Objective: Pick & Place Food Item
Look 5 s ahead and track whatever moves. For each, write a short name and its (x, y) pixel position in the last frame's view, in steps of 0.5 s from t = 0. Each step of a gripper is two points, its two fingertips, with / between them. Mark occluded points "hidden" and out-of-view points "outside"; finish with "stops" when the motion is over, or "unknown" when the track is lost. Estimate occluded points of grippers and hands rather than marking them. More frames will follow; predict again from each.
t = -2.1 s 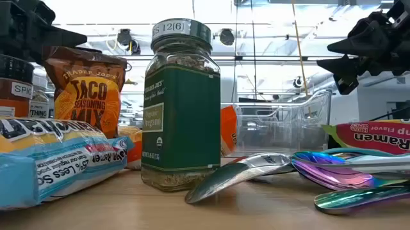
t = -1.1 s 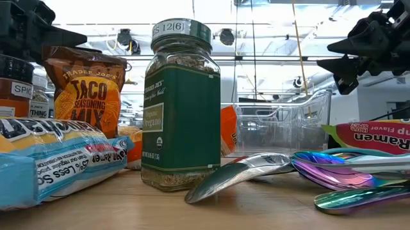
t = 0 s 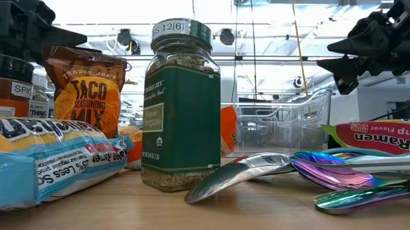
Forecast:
robot's right gripper: (327, 58)/(319, 72) (327, 58)/(319, 72) (322, 31)/(315, 48) outside/(324, 15) outside outside outside outside outside outside outside

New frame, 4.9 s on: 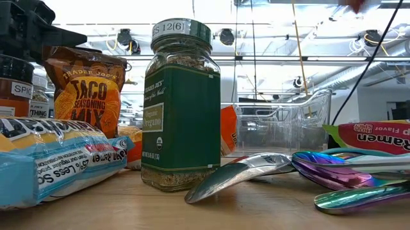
red and yellow ramen packet: (352, 1) (239, 30) (234, 43) (224, 53) (220, 49) (215, 53) (212, 56) (211, 54) (212, 54) (197, 53) hidden
robot's left gripper: (102, 53)/(88, 40) (102, 53)/(88, 40) (102, 53)/(88, 40) (102, 35)/(87, 18) (101, 31)/(94, 8) (121, 23)/(121, 2) (177, 18)/(188, 6) (191, 37)/(205, 27) (197, 40)/(204, 33) (193, 31)/(193, 31) (186, 56)/(186, 56)
robot's right gripper: outside (254, 21)/(254, 22) (248, 35)/(248, 35) (237, 44)/(237, 44) (236, 42)/(236, 43) (232, 49)/(232, 49) (229, 49)/(229, 50) (229, 47)/(229, 48) (229, 47)/(229, 47) (229, 47)/(230, 49) (235, 31)/(237, 38)

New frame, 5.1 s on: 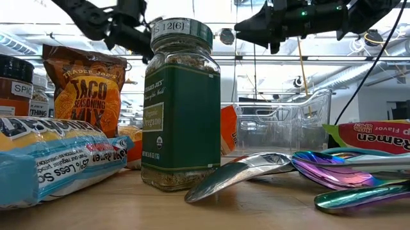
robot's left gripper: (184, 66)/(185, 66) (200, 94)/(200, 94) (201, 102)/(201, 102) (196, 104)/(197, 109) (183, 89)/(186, 101) (189, 65)/(195, 64) (176, 54)/(180, 44) (164, 62)/(168, 51) stops
robot's right gripper: (235, 31)/(237, 38) (236, 35)/(238, 42) (236, 37)/(238, 43) (236, 37)/(238, 44) (236, 39)/(238, 46) (240, 38)/(241, 45) (263, 30)/(260, 38) outside/(305, 19) (407, 58)/(379, 90) (387, 104)/(378, 129) (384, 119)/(376, 141)

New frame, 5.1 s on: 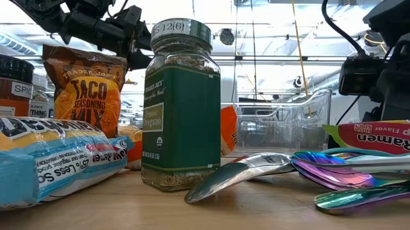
green and pink ramen packet: (381, 139) (384, 137) (379, 110) (353, 83) (318, 67) (283, 51) (271, 42) (275, 37) (279, 31) (275, 30) (258, 34)
robot's left gripper: (163, 65)/(169, 51) (165, 61)/(170, 47) (165, 61)/(170, 47) (166, 54)/(171, 40) (168, 40)/(172, 24) (191, 26)/(196, 9) (233, 23)/(239, 6) (240, 30)/(247, 13) (243, 23)/(246, 11) (244, 18)/(245, 16) outside
robot's right gripper: (385, 120)/(377, 141) (388, 138)/(387, 141) (366, 64)/(366, 64) outside outside (278, 6)/(278, 6) (274, 8)/(274, 8) outside outside outside outside

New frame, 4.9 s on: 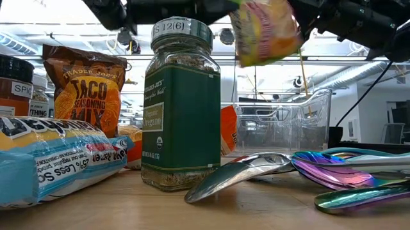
green and pink ramen packet: (266, 31) (223, 48) hidden hidden hidden hidden hidden (192, 113) stops
robot's left gripper: (236, 5)/(236, 5) (202, 13)/(202, 13) (192, 65)/(192, 65) (199, 82)/(199, 82) (201, 74)/(201, 74) (204, 80)/(204, 80) (214, 86)/(215, 86) (229, 91)/(229, 91) (226, 85)/(226, 85) (227, 91)/(227, 91) (229, 96)/(230, 96)
robot's right gripper: outside outside/(278, 6) outside/(277, 13) outside/(276, 16) outside/(276, 17) outside/(276, 17) outside/(276, 17) stops

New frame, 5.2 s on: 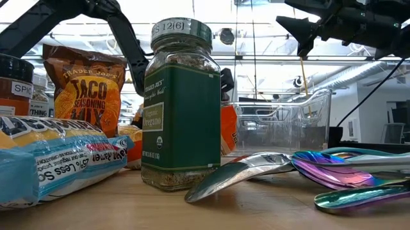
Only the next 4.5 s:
robot's left gripper: (229, 97)/(230, 96) (223, 98)/(231, 93) (211, 93)/(223, 90) (218, 94)/(223, 92) (214, 100)/(214, 100) (221, 119)/(221, 119) (219, 129)/(219, 129) (216, 128)/(216, 128) (216, 125)/(216, 125) (201, 90)/(207, 89)

